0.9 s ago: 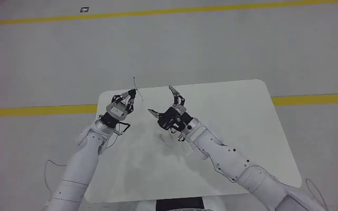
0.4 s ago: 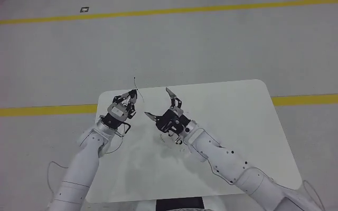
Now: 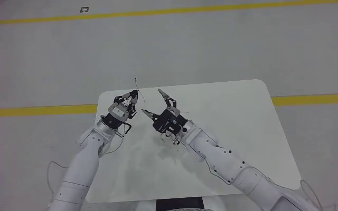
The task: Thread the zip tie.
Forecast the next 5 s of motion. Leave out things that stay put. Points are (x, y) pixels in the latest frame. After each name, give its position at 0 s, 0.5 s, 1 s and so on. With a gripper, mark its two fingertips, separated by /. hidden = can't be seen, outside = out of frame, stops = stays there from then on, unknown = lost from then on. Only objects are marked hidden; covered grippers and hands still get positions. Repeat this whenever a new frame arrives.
thin black zip tie: (139, 90) (139, 90) (139, 90) (139, 90) (142, 90) (146, 91) (148, 91) (148, 93) (147, 98) stops
robot's right gripper: (140, 110)/(162, 85) (141, 102)/(150, 92) (140, 100)/(147, 91) (143, 94)/(143, 94) (147, 92)/(147, 92) (154, 90)/(155, 89) (157, 90)/(158, 89) (160, 90)/(160, 89) (163, 90)/(163, 89) (166, 90)/(170, 87) (168, 96)/(195, 78)

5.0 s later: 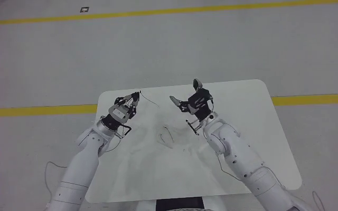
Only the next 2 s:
thin black zip tie: (149, 100) (152, 106) (155, 112) (158, 112) (161, 112)
robot's left gripper: (139, 90)/(139, 90) (140, 93)/(140, 93) (146, 101)/(146, 101) (151, 99)/(150, 99) (151, 99)/(151, 99)
robot's right gripper: (168, 96)/(195, 78) (181, 89)/(204, 79) (206, 76)/(216, 82) stops

